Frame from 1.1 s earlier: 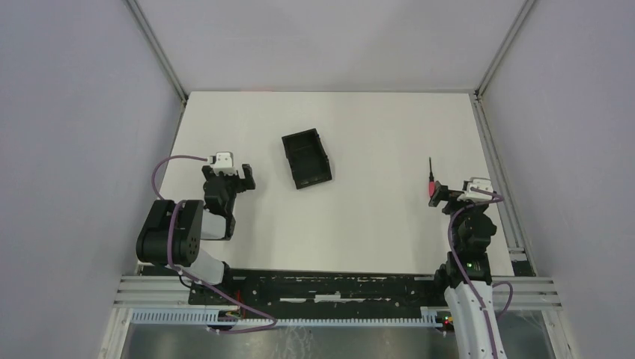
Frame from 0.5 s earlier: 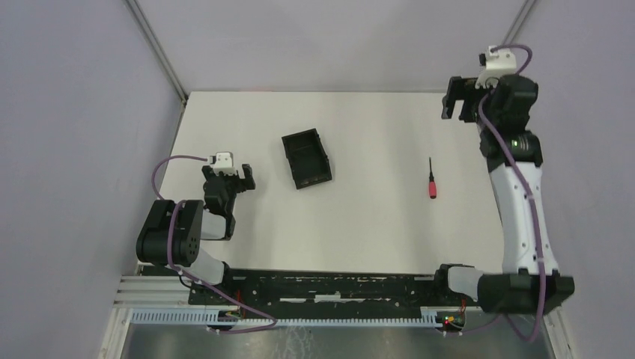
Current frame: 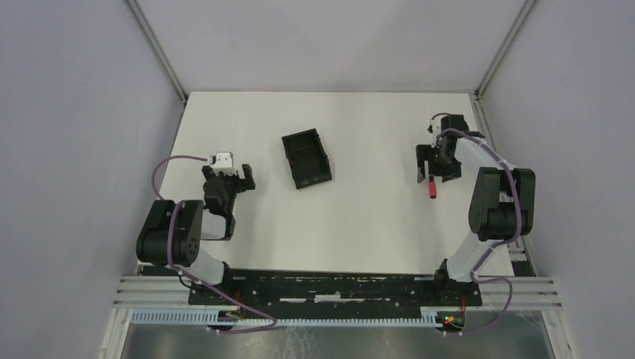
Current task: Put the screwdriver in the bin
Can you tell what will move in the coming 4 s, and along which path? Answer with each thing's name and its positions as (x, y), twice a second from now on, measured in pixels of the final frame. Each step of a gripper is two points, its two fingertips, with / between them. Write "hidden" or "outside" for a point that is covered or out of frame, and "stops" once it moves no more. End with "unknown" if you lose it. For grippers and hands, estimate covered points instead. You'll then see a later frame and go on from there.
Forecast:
red-handled screwdriver: (432, 178) (428, 166) (424, 151) (384, 139) (298, 142) (306, 158) stops
robot's right gripper: (420, 179)/(443, 179) (431, 183)/(436, 183) (443, 147)/(444, 147) (376, 137)/(376, 137) (301, 147)/(301, 146) (307, 160)/(312, 154) (300, 149)/(316, 134) (344, 130)/(373, 116) (405, 180)/(434, 178)

